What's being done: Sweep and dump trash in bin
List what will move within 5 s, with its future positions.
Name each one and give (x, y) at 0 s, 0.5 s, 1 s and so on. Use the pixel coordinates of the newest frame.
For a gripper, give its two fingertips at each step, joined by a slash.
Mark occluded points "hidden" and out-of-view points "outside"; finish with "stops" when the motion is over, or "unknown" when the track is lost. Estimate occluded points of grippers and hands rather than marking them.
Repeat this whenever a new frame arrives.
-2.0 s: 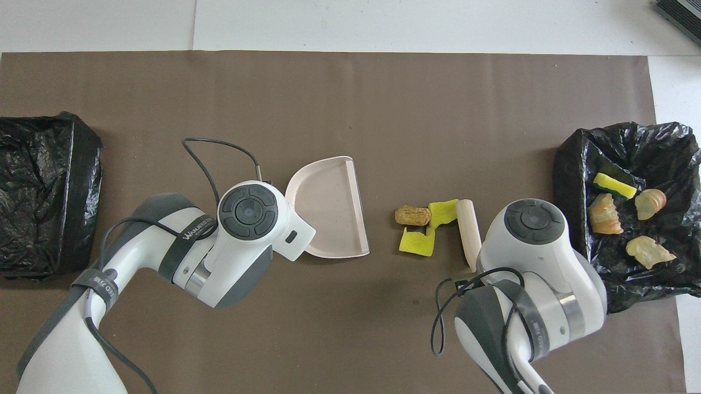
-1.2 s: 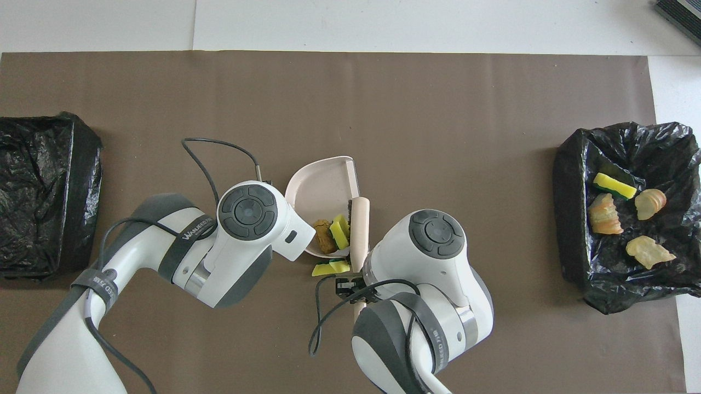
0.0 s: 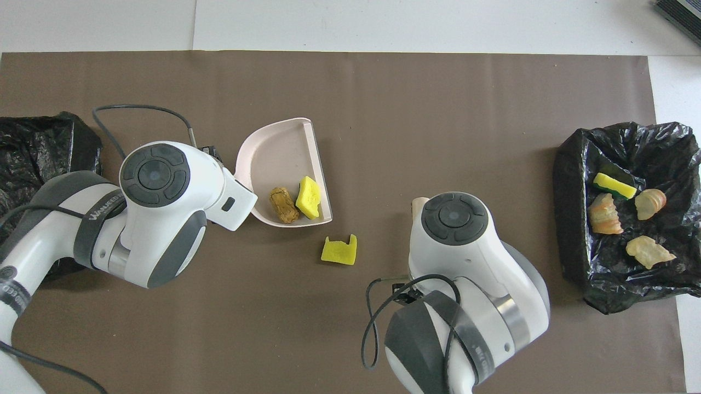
beige dustpan: (272, 175) (242, 202) (252, 223) (256, 227) (256, 228) (256, 225) (251, 214) (200, 193) (85, 169) (8, 180) (2, 203)
beige hand brush: (424, 260) (392, 297) (361, 298) (314, 287) (291, 275) (308, 287) (323, 305) (351, 308) (376, 318) (369, 327) (369, 327)
brown bread piece: (284, 204) (256, 231) (263, 251) (262, 257) (250, 252) (249, 250) (244, 237) (197, 218) (90, 200) hidden hidden
yellow sponge piece: (309, 197) (281, 221) (288, 243) (281, 251) (266, 246) (269, 245) (269, 235) (224, 215) (117, 189) (3, 195) hidden
notched yellow sponge piece: (340, 251) (340, 251) (335, 250) (303, 244) (281, 232) (286, 238) (292, 241) (248, 221) (147, 192) (27, 192) (7, 205)
robot's left gripper: (224, 193)/(221, 179) (193, 223)/(190, 209) (205, 242)/(203, 228) (211, 245)/(209, 231) (211, 245)/(209, 231) (211, 244)/(208, 230) (207, 231)/(204, 217) (157, 212)/(153, 197) (34, 202)/(26, 187) outside outside
robot's right gripper: (435, 306)/(421, 306) (397, 343)/(384, 343) (366, 339)/(354, 339) (308, 329)/(297, 327) (273, 311)/(262, 306) (312, 329)/(300, 329) (332, 347)/(319, 348) (372, 352)/(359, 355) (381, 362)/(369, 361) (373, 372)/(362, 372) (382, 372)/(348, 373)

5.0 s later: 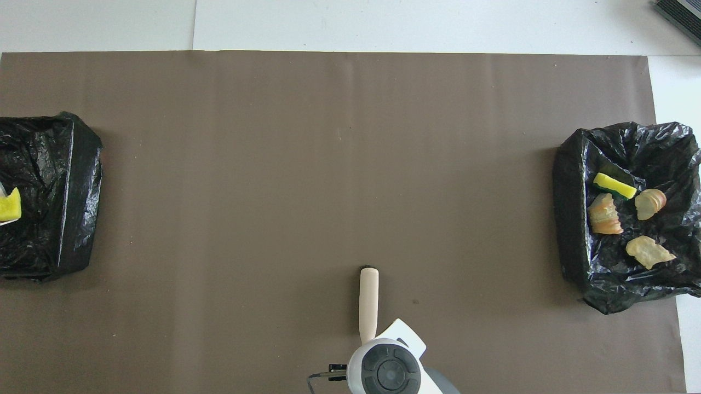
beige dustpan: (2, 204) hidden hidden hidden hidden (28, 162) (121, 154) (233, 149) (317, 148) (354, 152) (370, 164)
robot's left gripper: outside outside outside outside outside outside (74, 197)/(59, 185) (217, 195)/(202, 188) (316, 194)/(301, 191) (351, 197)/(337, 194) (378, 204)/(364, 203)
robot's right gripper: (382, 372)/(347, 372) (406, 322)/(359, 322) (467, 259)/(415, 258) (541, 207)/(487, 204) (658, 205)/(596, 197) outside/(697, 219) outside/(687, 238) stops

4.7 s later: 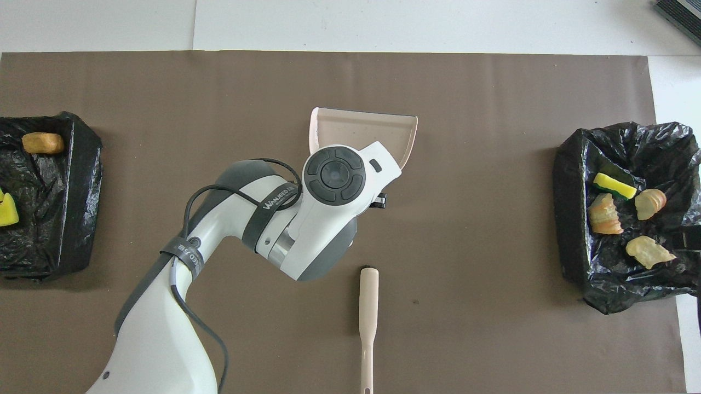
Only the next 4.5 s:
beige dustpan: (361, 153) (373, 169) (377, 174) stops
robot's left gripper: (359, 199)/(345, 197) (381, 207)/(366, 207) (378, 188)/(338, 186) (291, 151)/(242, 146) (164, 166)/(105, 152) (56, 188)/outside (46, 191)/outside (43, 191)/outside (44, 202)/outside (43, 207)/outside

